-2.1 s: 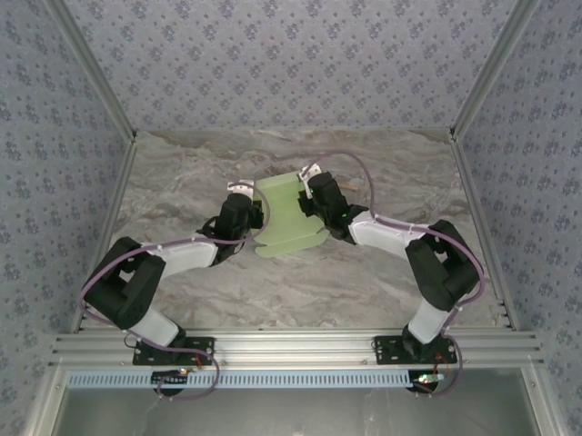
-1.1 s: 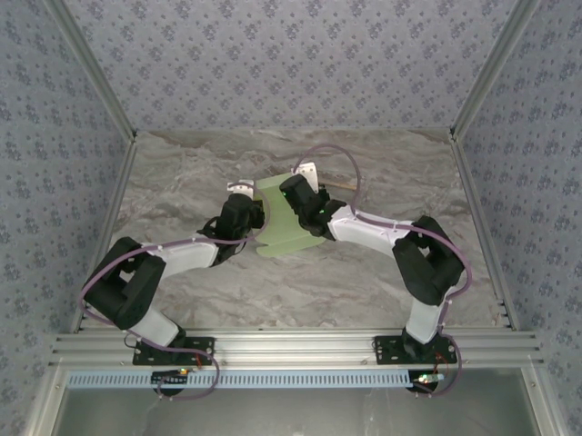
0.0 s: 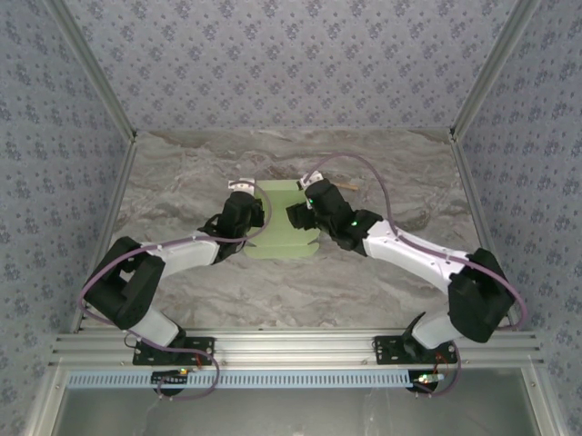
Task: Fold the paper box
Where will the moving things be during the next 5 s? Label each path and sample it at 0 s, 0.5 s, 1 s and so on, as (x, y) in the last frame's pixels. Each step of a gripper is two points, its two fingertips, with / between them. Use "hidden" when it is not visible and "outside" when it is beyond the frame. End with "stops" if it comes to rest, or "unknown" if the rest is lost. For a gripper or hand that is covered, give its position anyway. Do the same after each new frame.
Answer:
light green paper box: (281, 219) (285, 228) (290, 237) (291, 245) (288, 245) (292, 242) (296, 240) (294, 239) (280, 238) (265, 244) (266, 249)
robot's left gripper: (253, 200)/(255, 200) (261, 204)/(263, 205) (272, 210)/(275, 211) (275, 215)/(278, 217) (273, 214)/(277, 215) (274, 215)/(276, 215) (273, 215)/(275, 216) (271, 216)/(274, 217) (259, 212)/(261, 213) (244, 229)/(246, 230) (244, 241)/(247, 242)
robot's right gripper: (294, 208)/(315, 199) (310, 187)/(330, 180) (298, 206)/(315, 200) (298, 216)/(309, 211) (295, 218)/(305, 213) (300, 198)/(317, 192) (318, 233)/(336, 226) (318, 226)/(337, 220) (334, 203)/(355, 198) (329, 206)/(349, 202) (328, 211)/(347, 207)

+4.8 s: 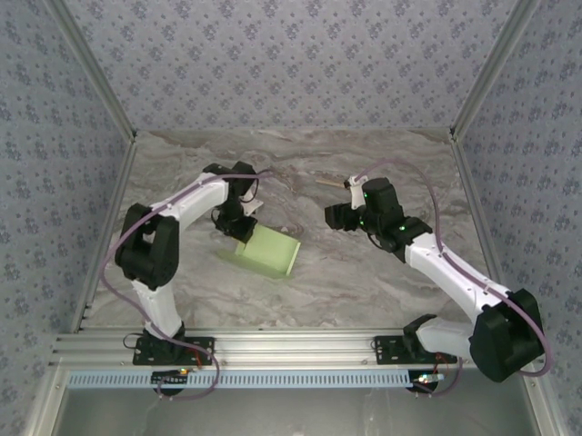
light green paper box: (263, 253) (272, 244) (280, 236) (287, 228) (287, 227) (287, 227) (280, 230) (277, 232) (275, 233) stops
robot's left gripper: (241, 241)/(244, 242) (250, 241)/(254, 244) (255, 237)/(258, 239) (273, 211)/(280, 219) (281, 199)/(292, 210) (266, 151)/(283, 160) (192, 198)/(215, 195) (195, 218)/(215, 213) (200, 224)/(219, 219) (205, 234)/(223, 228) (209, 247)/(226, 241)
robot's right gripper: (328, 210)/(347, 206) (329, 212)/(348, 207) (330, 212)/(349, 208) (339, 224)/(360, 221) (328, 229)/(348, 227) (304, 232)/(316, 231) (287, 257)/(297, 255) (309, 221)/(321, 220) (299, 236)/(309, 235) stops

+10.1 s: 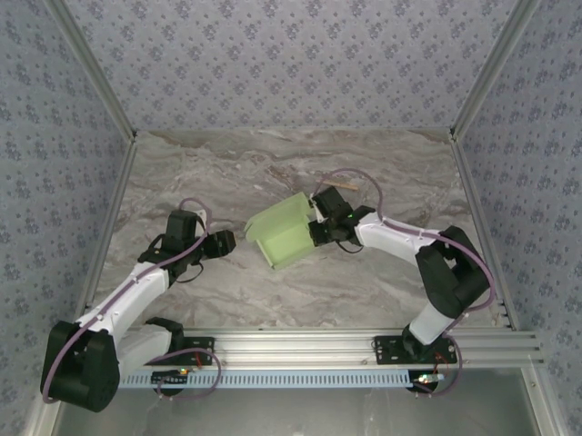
light green paper box: (284, 231) (294, 230) (294, 238) stops
thin wooden stick: (336, 184) (336, 184) (336, 184) (336, 184) (336, 184) (336, 184) (338, 184) (339, 185) (344, 189) (353, 193) (344, 227)
robot's left gripper: (214, 242)/(232, 239) (214, 242)/(232, 239) (214, 242)/(232, 239) (213, 234)/(231, 230) (213, 220)/(232, 217) (216, 210)/(241, 206) (216, 211)/(242, 207) (214, 210)/(240, 207) (213, 211)/(239, 207) (213, 212)/(239, 209) (213, 218)/(238, 215)
robot's right gripper: (316, 232)/(319, 231) (326, 236)/(331, 235) (321, 241)/(332, 240) (327, 228)/(343, 225) (348, 171)/(366, 172) (335, 179)/(352, 175) (324, 183)/(338, 177) (328, 187)/(338, 182) (335, 188)/(338, 186) (349, 192)/(351, 191) (320, 227)/(324, 222)

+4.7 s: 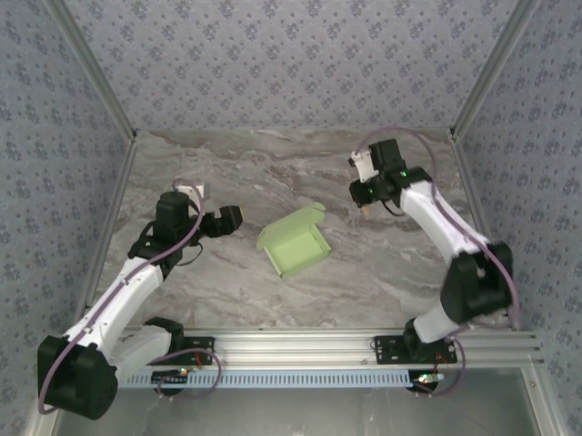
thin wooden stick: (362, 199) (332, 246) (302, 293) (303, 299) (308, 296) hidden hidden hidden (297, 251) stops
robot's left gripper: (213, 215)/(239, 211) (212, 219)/(238, 215) (208, 218)/(234, 215) (208, 220)/(235, 216) (208, 220)/(234, 216) (207, 221)/(234, 217) (206, 221)/(232, 217) (204, 223)/(231, 219) (207, 228)/(233, 224) (232, 243)/(255, 249) (245, 236)/(265, 244)
robot's right gripper: (354, 193)/(357, 192) (309, 245)/(311, 240) (296, 255)/(298, 250) (294, 297)/(303, 284) (302, 294)/(306, 290) (300, 284)/(301, 281) (298, 253)/(297, 250) (297, 254)/(296, 246) (299, 242)/(303, 228) (325, 223)/(338, 210) (318, 224)/(327, 212)

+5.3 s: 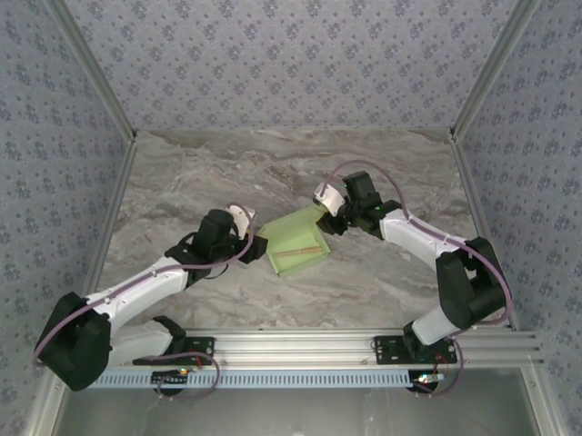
light green paper box: (294, 240) (295, 238) (293, 235) (288, 224) (290, 220) (292, 221) (296, 225) (296, 228) (290, 213) (293, 209) (296, 209)
thin wooden stick: (297, 251) (297, 250) (295, 246) (290, 238) (292, 237) (295, 239) (298, 243) hidden (281, 225) (288, 222) (297, 221)
robot's left gripper: (251, 234)/(265, 240) (257, 233)/(264, 236) (260, 227)/(263, 228) (257, 212)/(259, 212) (260, 209)/(261, 209) (263, 213)/(264, 213) (265, 220)/(266, 220) (263, 230)/(265, 230) (258, 238)/(261, 237) (247, 213)/(263, 214) (241, 199)/(261, 206)
robot's right gripper: (318, 221)/(324, 213) (319, 218)/(321, 215) (316, 215)/(316, 215) (314, 208)/(314, 208) (314, 206)/(314, 206) (315, 207)/(316, 207) (317, 212)/(317, 212) (317, 217)/(318, 217) (320, 217)/(321, 217) (324, 210)/(325, 209) (329, 203)/(329, 203)

